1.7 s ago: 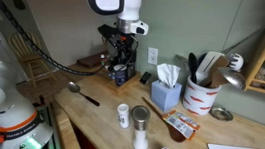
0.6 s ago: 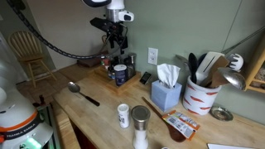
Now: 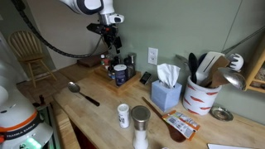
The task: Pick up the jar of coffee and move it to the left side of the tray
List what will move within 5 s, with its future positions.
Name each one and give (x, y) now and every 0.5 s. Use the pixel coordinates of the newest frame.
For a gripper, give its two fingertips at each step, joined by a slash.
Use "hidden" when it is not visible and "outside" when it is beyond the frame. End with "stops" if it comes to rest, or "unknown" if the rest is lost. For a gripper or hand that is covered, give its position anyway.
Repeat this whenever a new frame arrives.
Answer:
glass jar of coffee: (128, 69) (128, 69) (128, 69) (128, 69) (128, 69) (128, 69) (128, 66) (126, 59) (123, 53) (120, 51) (120, 51)
gripper: (119, 53)/(111, 50) (122, 58)/(115, 55) (126, 60)/(119, 57) (129, 62)/(122, 59) (131, 65)/(124, 62) (131, 66)/(126, 64) (131, 62)/(126, 60) (128, 52)/(124, 50) (123, 43)/(118, 42) (118, 41)/(114, 39) (121, 43)/(117, 40)

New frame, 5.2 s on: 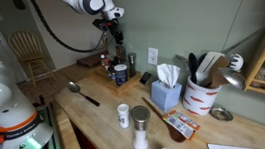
glass jar of coffee: (121, 53) (123, 56) (124, 59) (124, 61) (125, 63) (126, 64) stops
gripper: (122, 44)/(118, 42) (124, 47)/(120, 45) (125, 51)/(121, 49) (125, 54)/(121, 52) (125, 56)/(122, 54) (126, 57)/(122, 55) (126, 58)/(123, 55) (127, 59)/(123, 57) (127, 59)/(123, 56) (127, 58)/(122, 55) (124, 55)/(118, 52)

